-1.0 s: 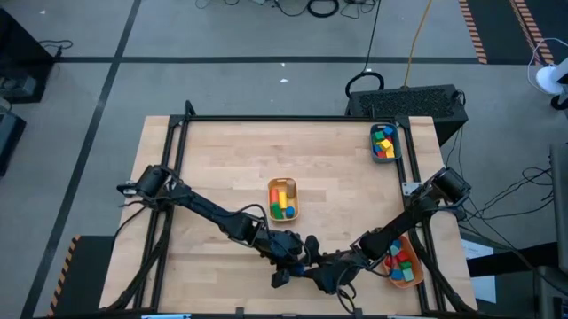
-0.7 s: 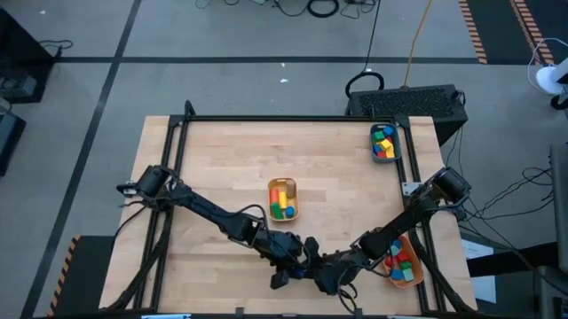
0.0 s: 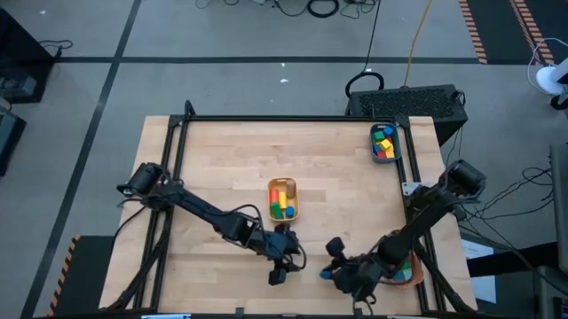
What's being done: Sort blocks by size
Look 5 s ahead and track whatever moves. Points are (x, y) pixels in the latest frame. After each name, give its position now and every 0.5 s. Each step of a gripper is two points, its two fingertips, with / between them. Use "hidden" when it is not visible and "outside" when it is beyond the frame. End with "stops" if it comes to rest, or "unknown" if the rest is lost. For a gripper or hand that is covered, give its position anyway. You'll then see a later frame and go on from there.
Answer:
blue block: (327, 274) (351, 264) (365, 260) hidden hidden hidden (393, 253) stops
robot's left gripper: (301, 256)/(300, 272) (295, 251)/(295, 269) (280, 239)/(283, 257) (256, 232)/(261, 249) (243, 220)/(249, 236) (238, 200)/(244, 216) (237, 174)/(242, 190) (231, 157)/(235, 173) (230, 159)/(233, 172) (231, 165)/(231, 174) (226, 163)/(226, 167)
robot's right gripper: (325, 277)/(323, 272) (350, 267)/(349, 263) (365, 263)/(364, 258) (390, 256)/(390, 251) (400, 258)/(402, 247) (363, 225)/(368, 214) (375, 183)/(377, 179) (378, 174)/(379, 173) (382, 163)/(383, 162) (375, 174)/(375, 173) (358, 172)/(358, 171)

